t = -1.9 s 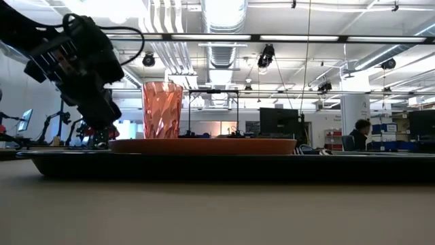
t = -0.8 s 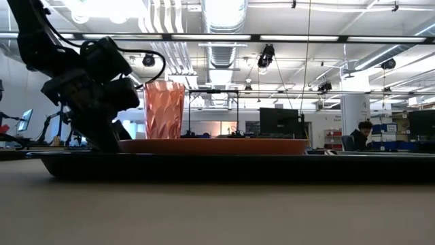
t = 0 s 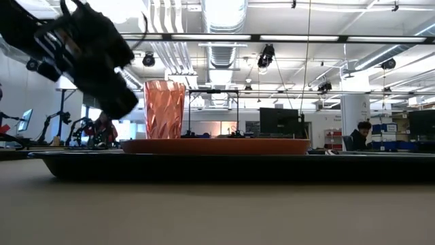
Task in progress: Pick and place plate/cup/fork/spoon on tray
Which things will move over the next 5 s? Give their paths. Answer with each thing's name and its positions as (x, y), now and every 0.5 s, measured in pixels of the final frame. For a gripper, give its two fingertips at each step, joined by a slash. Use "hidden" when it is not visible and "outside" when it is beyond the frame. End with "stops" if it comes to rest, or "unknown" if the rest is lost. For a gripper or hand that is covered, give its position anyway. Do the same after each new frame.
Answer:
robot's left gripper: (127, 86)/(127, 86) outside outside outside outside (85, 21)/(85, 21) (96, 46)/(96, 46) (99, 58)/(99, 58) (99, 59)/(99, 59) (100, 60)/(100, 60) (98, 21)/(98, 21)
robot's right gripper: outside outside outside outside outside (349, 41)/(349, 41) (338, 78)/(338, 78) (338, 82)/(338, 82) (337, 85)/(337, 85) (335, 84)/(335, 84) (328, 48)/(328, 48)

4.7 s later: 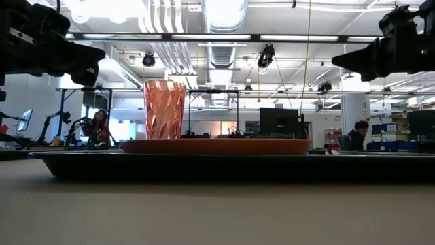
robot's left gripper: (100, 57)/(100, 57) (98, 8)/(98, 8) outside outside outside outside outside outside outside (96, 0)/(96, 0) (130, 54)/(130, 54)
robot's right gripper: (331, 70)/(331, 70) (315, 27)/(315, 27) (288, 84)/(288, 84) (286, 131)/(286, 131) (265, 145)/(265, 145) (266, 156)/(266, 156) (264, 155)/(264, 155) (263, 153)/(263, 153) (254, 129)/(254, 130) (252, 114)/(252, 114) (251, 97)/(251, 97)

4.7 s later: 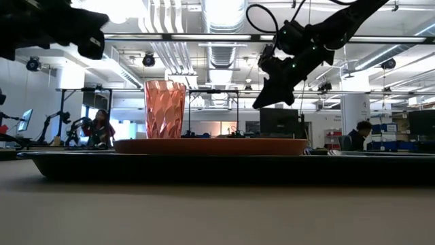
orange plate: (211, 147) (211, 147) (211, 147) (211, 147) (211, 147) (211, 147) (215, 147) (219, 147) stops
pink faceted cup: (164, 114) (164, 114) (164, 114) (166, 114) (172, 114) stops
metal spoon: (334, 153) (334, 153) (334, 153) (334, 153) (334, 153) (335, 153) (338, 153) (342, 153) stops
robot's left gripper: (106, 19)/(106, 19) (141, 72)/(141, 72) (151, 83)/(151, 83) (168, 112)/(168, 112) (175, 138)/(175, 138) (174, 150)/(174, 150) (175, 149)/(175, 149) (176, 149)/(176, 149) (172, 127)/(172, 127) (152, 65)/(152, 65) (144, 88)/(144, 88)
robot's right gripper: (253, 107)/(253, 107) (250, 75)/(250, 75) (263, 16)/(263, 16) outside outside outside outside outside outside outside (274, 46)/(274, 46)

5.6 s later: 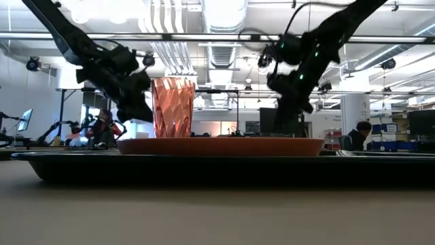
black tray: (237, 169) (236, 170) (234, 170) (232, 170) (232, 170) (232, 170) (232, 170) (235, 171) (239, 172) (242, 173) (245, 173)
orange plate: (220, 147) (218, 147) (216, 147) (215, 147) (214, 147) (214, 147) (214, 147) (219, 147) (227, 147) (233, 147) (240, 147)
metal spoon: (343, 153) (345, 153) (346, 154) (347, 154) (347, 154) (347, 154) (347, 154) (352, 154) (357, 154) (361, 154) (366, 154)
robot's left gripper: (157, 118)/(157, 118) (155, 128)/(155, 128) (156, 130)/(156, 130) (157, 133)/(157, 133) (158, 133)/(158, 133) (158, 133)/(158, 133) (158, 141)/(158, 141) (161, 154)/(161, 154) (163, 146)/(163, 146) stops
robot's right gripper: (274, 126)/(274, 126) (267, 150)/(267, 150) (276, 153)/(276, 153) (276, 154)/(276, 154) (276, 155)/(276, 155) (276, 155)/(276, 155) (272, 146)/(272, 146) (267, 127)/(267, 127) (274, 160)/(274, 160) (270, 153)/(270, 153) (286, 152)/(286, 152)

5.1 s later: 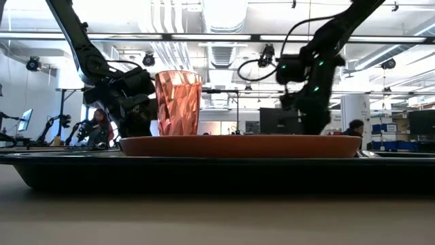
black tray: (246, 174) (246, 174) (246, 174) (246, 174) (246, 174) (246, 174) (240, 174) (227, 174) (219, 175) (213, 175) (208, 175)
orange plate: (241, 147) (241, 147) (241, 147) (241, 147) (241, 147) (241, 147) (235, 147) (216, 147) (200, 147) (186, 146) (175, 146)
pink faceted cup: (178, 109) (178, 109) (178, 109) (178, 109) (178, 109) (178, 109) (174, 109) (161, 108) (155, 108) (149, 108) (145, 108)
metal spoon: (366, 154) (366, 154) (366, 154) (366, 154) (366, 154) (366, 154) (360, 154) (345, 154) (340, 154) (334, 154) (329, 154)
robot's left gripper: (159, 151)/(159, 151) (159, 149)/(159, 149) (149, 133)/(149, 133) (146, 119)/(146, 119) (146, 116)/(146, 116) (144, 116)/(144, 116) (144, 116)/(144, 116) (144, 116)/(144, 116) (135, 120)/(135, 120) (135, 117)/(135, 117) (124, 118)/(124, 118)
robot's right gripper: (303, 151)/(303, 151) (336, 131)/(336, 131) (368, 143)/(369, 143) (366, 144)/(366, 144) (368, 144)/(369, 144) (368, 145)/(368, 145) (377, 152)/(377, 152) (352, 152)/(352, 152) (369, 149)/(369, 149) (368, 146)/(368, 146) (349, 117)/(349, 117)

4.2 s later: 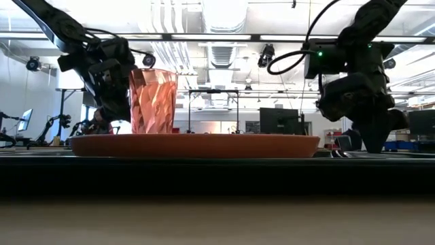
black tray: (216, 175) (210, 175) (208, 175) (207, 175) (204, 174) (203, 173) (201, 172) (201, 172) (201, 172) (207, 171) (210, 169)
orange plate: (194, 146) (180, 146) (175, 146) (173, 146) (168, 146) (163, 146) (160, 146) (160, 146) (160, 146) (178, 146) (189, 146)
metal fork: hidden (296, 154) (296, 154) (295, 154) (290, 153) (287, 153) (284, 153) (284, 153) (284, 153) (288, 153) (290, 153)
metal spoon: (338, 154) (332, 154) (329, 154) (328, 154) (325, 154) (323, 154) stops
robot's left gripper: (135, 118)/(135, 118) (129, 120)/(129, 120) (114, 127)/(114, 127) (124, 142)/(124, 142) (127, 152)/(127, 152) (130, 149)/(130, 149) stops
robot's right gripper: (375, 148)/(375, 148) (374, 142)/(374, 142) (339, 101)/(339, 101) (330, 85)/(331, 85) (328, 85)/(328, 85) (324, 84)/(324, 84) (326, 133)/(326, 133) (309, 139)/(309, 139) (316, 164)/(316, 164) (308, 155)/(308, 155) (309, 156)/(309, 156)

